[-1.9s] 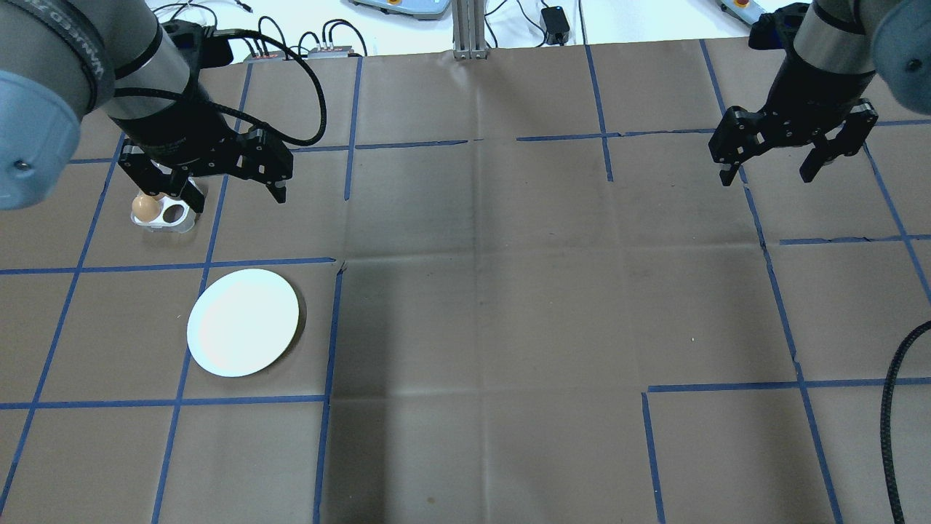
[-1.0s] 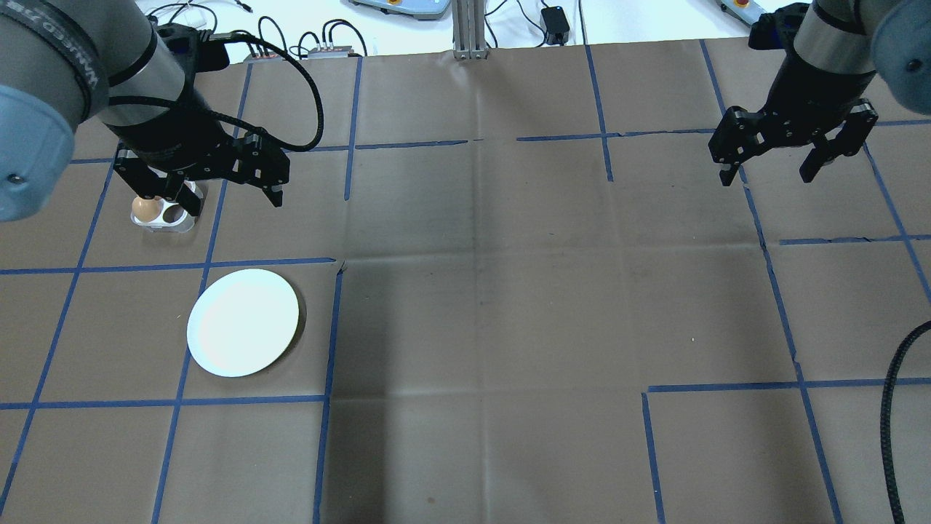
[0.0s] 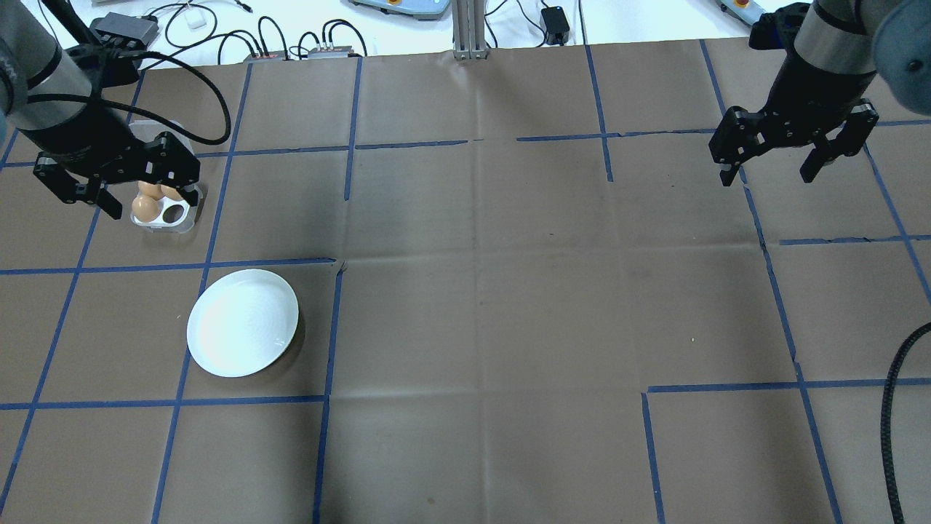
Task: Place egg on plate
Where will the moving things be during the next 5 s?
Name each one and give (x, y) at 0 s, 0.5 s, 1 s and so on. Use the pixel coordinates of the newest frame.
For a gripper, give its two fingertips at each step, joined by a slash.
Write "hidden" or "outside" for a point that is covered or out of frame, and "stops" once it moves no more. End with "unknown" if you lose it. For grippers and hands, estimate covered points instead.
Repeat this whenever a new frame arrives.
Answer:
robot's left gripper: (124, 212)/(196, 201) (80, 221)/(142, 206) (76, 214)/(130, 203) (101, 210)/(150, 201) (115, 213)/(160, 207) (117, 212)/(161, 206) (123, 211)/(158, 208) (129, 213)/(156, 210) (141, 214)/(150, 213) (144, 212)/(144, 212) (140, 213)/(140, 213)

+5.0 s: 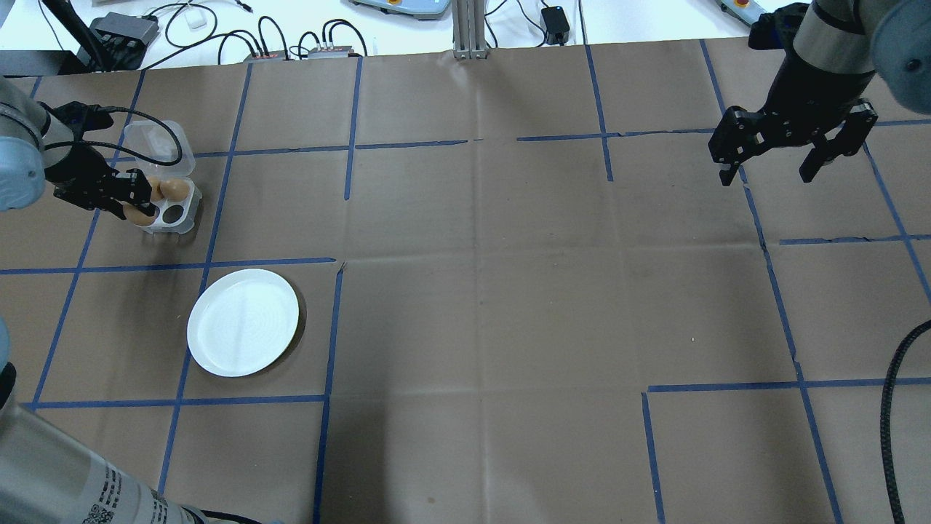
brown egg: (138, 214) (176, 261) (209, 302) stops
robot's left gripper: (141, 214)/(141, 214) (171, 253)/(172, 252) (181, 319)/(232, 305) (170, 288)/(220, 275) (138, 221)/(188, 204) (131, 206)/(172, 172) (123, 205)/(148, 167) (120, 204)/(138, 166) (136, 201)/(150, 165) (143, 206)/(156, 173) (150, 204)/(158, 185)

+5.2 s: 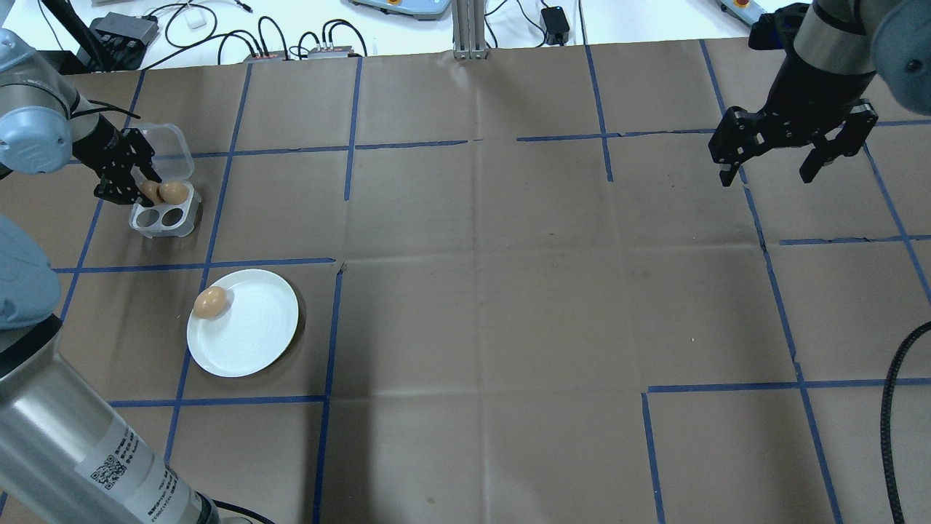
brown egg: (148, 191) (150, 184) (142, 174) (172, 190) (249, 247) (266, 279) (249, 293) (239, 288) stops
robot's left gripper: (151, 201)/(157, 187) (153, 189)/(155, 182) (143, 178)/(145, 173) (170, 194)/(172, 189) (249, 249)/(252, 244) (266, 291)/(280, 272) (221, 313)/(258, 277) (201, 291)/(242, 256) (157, 237)/(207, 210) (137, 204)/(188, 188) (147, 200)/(196, 190)

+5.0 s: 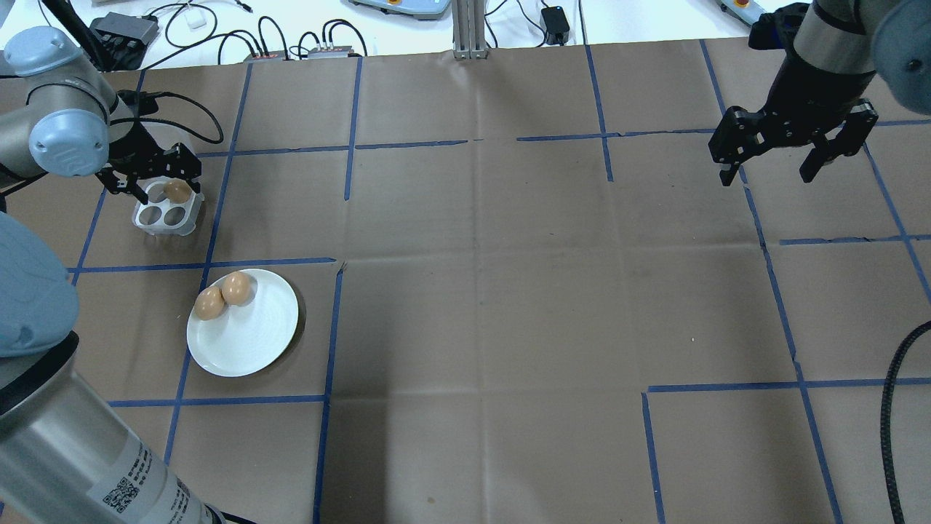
brown egg: (177, 191) (177, 191) (176, 192) (176, 191) (175, 189) (171, 191) (170, 201) (214, 258) (250, 309) stops
robot's left gripper: (148, 200)/(196, 190) (156, 195)/(199, 189) (167, 197)/(193, 194) (174, 196)/(187, 194) (175, 192)/(182, 191) (169, 186)/(173, 185) (169, 204)/(172, 204) (217, 265)/(220, 263) (249, 314)/(252, 312) (230, 320)/(260, 305) (215, 319)/(264, 295)

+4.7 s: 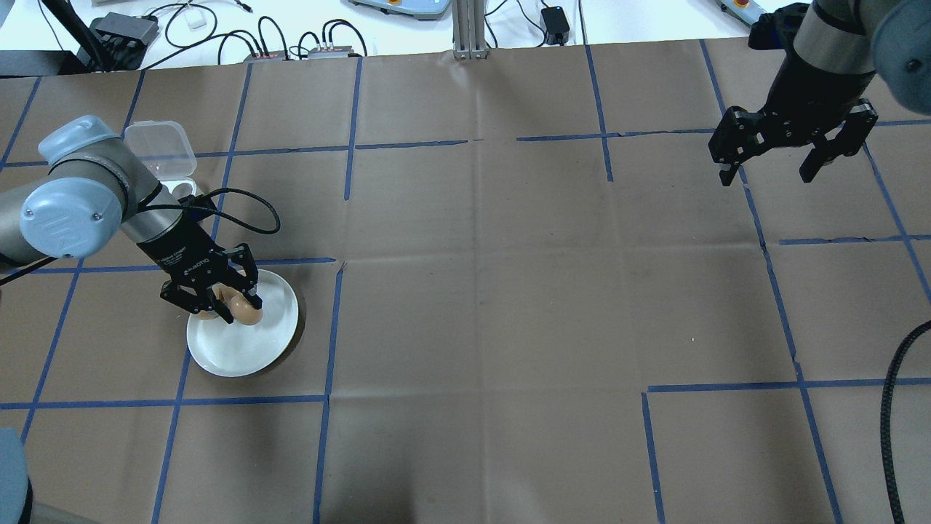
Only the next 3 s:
robot's left gripper: (218, 321)/(265, 298) (209, 309)/(259, 285) (204, 233)/(260, 215) (227, 151)/(291, 145) (245, 145)/(312, 140) (244, 140)/(312, 134) (242, 136)/(310, 131)

